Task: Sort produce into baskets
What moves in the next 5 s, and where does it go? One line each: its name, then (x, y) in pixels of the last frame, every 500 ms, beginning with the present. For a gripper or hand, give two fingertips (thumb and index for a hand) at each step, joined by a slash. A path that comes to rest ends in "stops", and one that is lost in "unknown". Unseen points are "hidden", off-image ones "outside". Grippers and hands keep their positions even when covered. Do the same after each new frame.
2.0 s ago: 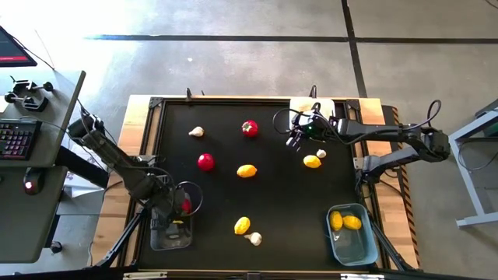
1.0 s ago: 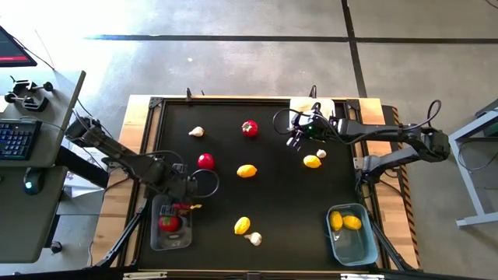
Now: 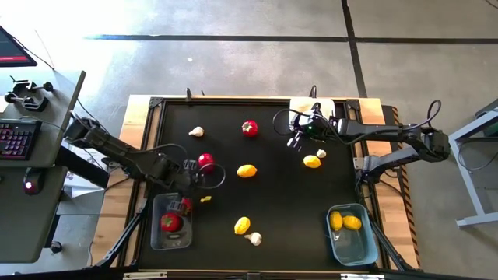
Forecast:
left gripper: (184, 201)/(192, 194) (217, 170)/(219, 166) (230, 157)/(231, 153) (232, 156)/(233, 152) stops
right gripper: (295, 141)/(299, 132) (293, 143)/(296, 134) (279, 163)/(282, 152) (268, 188)/(266, 176) (257, 213)/(251, 200) (255, 234)/(246, 220) (290, 240)/(280, 228) (325, 246)/(315, 235) (352, 249)/(342, 240) (354, 247)/(342, 237) (350, 243)/(337, 230)

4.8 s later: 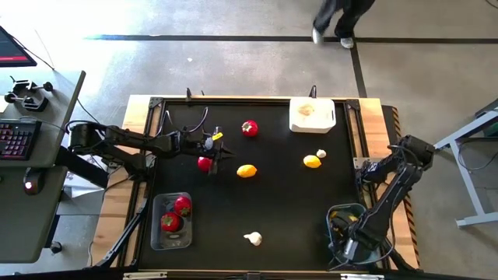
small white garlic bulb: (321, 153) (321, 153) hidden hidden hidden hidden hidden hidden hidden (321, 115) hidden
left gripper: (236, 156)/(236, 152) (236, 152)/(236, 149) (232, 143)/(232, 140) (229, 134)/(228, 131) stops
right gripper: (356, 248)/(341, 236) (341, 235)/(330, 222) (328, 196)/(323, 183) (317, 161)/(317, 148) (321, 158)/(321, 149) (317, 150)/(318, 141) (315, 129)/(317, 120) (318, 116)/(322, 108) (318, 119)/(323, 108) (312, 110)/(318, 98) (296, 114)/(302, 102)
human hand on the left: outside outside outside (404, 82)/(395, 86) (424, 121)/(415, 126) (439, 199)/(426, 204) (454, 242)/(444, 247) outside outside outside outside
human hand on the right: outside (421, 5)/(424, 10) (443, 33)/(447, 39) (467, 76)/(472, 81) (480, 148)/(483, 154) outside outside outside outside outside outside

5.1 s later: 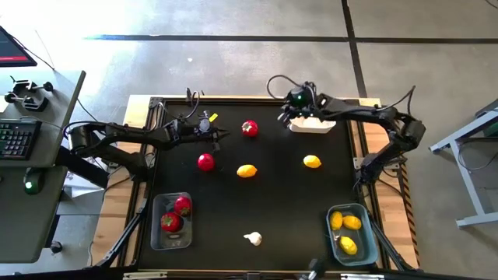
red tomato: (250, 128) (250, 128) (250, 128) (250, 128) (249, 128) (246, 131) (236, 158) (215, 189) (196, 207) (185, 215) (184, 216)
left gripper: (231, 134)/(230, 131) (232, 135)/(232, 133) (232, 136)/(232, 134) (232, 137)/(232, 134) (232, 137)/(232, 135) (229, 138)/(229, 135) (225, 137)/(225, 135) (219, 133)/(219, 131) (210, 139)/(210, 136) (204, 145)/(205, 142) (205, 146)/(206, 143)
right gripper: (292, 117)/(298, 105) (271, 136)/(277, 121) (254, 139)/(259, 121) (248, 138)/(253, 119) (247, 137)/(251, 120) (243, 139)/(246, 122) (235, 167)/(235, 148) (216, 198)/(212, 179) (196, 216)/(192, 198) (184, 224)/(181, 206) (183, 225)/(180, 207)

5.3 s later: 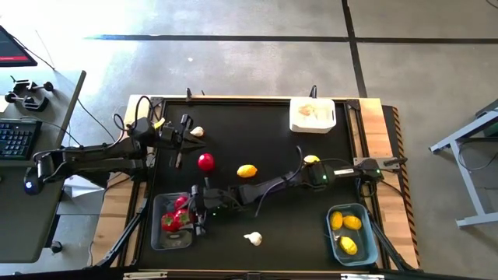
red tomato: (184, 217) (183, 217) (183, 221) (183, 220) (183, 219) (185, 218) (185, 218) (185, 220) (185, 229) (181, 236) (181, 237)
right gripper: (183, 226)/(180, 208) (182, 226)/(179, 208) (182, 230)/(179, 212) (182, 229)/(179, 212) (182, 229)/(179, 211) (183, 227)/(181, 209) (183, 227)/(181, 209) (183, 230)/(181, 210) (184, 233)/(181, 212) (184, 230)/(181, 212) (190, 215)/(189, 206)

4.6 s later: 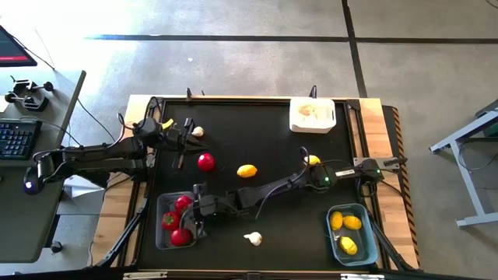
orange-yellow lemon: (247, 171) (247, 171) (247, 171) (247, 171) (247, 171) (247, 171) (247, 171) (247, 171) (269, 184) (291, 196) (308, 206)
right gripper: (184, 229)/(181, 212) (192, 212)/(191, 205) (208, 192)/(208, 189) (228, 182)/(228, 180) (249, 176)/(249, 170) (257, 175)/(257, 163) (250, 178)/(249, 162) (247, 178)/(247, 164) (269, 191)/(268, 177) (292, 203)/(288, 189) (313, 215)/(308, 201)

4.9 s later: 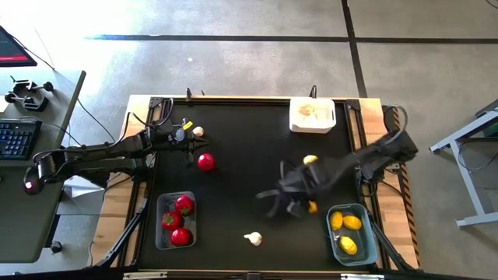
orange-yellow lemon: (308, 206) hidden hidden hidden hidden (347, 233) stops
left gripper: (210, 143)/(210, 141) (210, 143)/(210, 140) (211, 143)/(211, 140) (211, 142)/(211, 139) (212, 142)/(211, 138) (208, 140)/(208, 133) (202, 139)/(204, 128) (197, 139)/(200, 126) (196, 138)/(199, 126) (197, 137)/(199, 127) (203, 136)/(206, 127)
right gripper: (310, 213)/(305, 199) (324, 223)/(318, 209) (339, 233)/(332, 220) (351, 241)/(342, 228) (348, 239)/(337, 224) (328, 220)/(320, 207) (279, 182)/(279, 176) (273, 172)/(273, 170) (274, 173)/(274, 171) (274, 173)/(274, 171) (273, 170)/(273, 167)

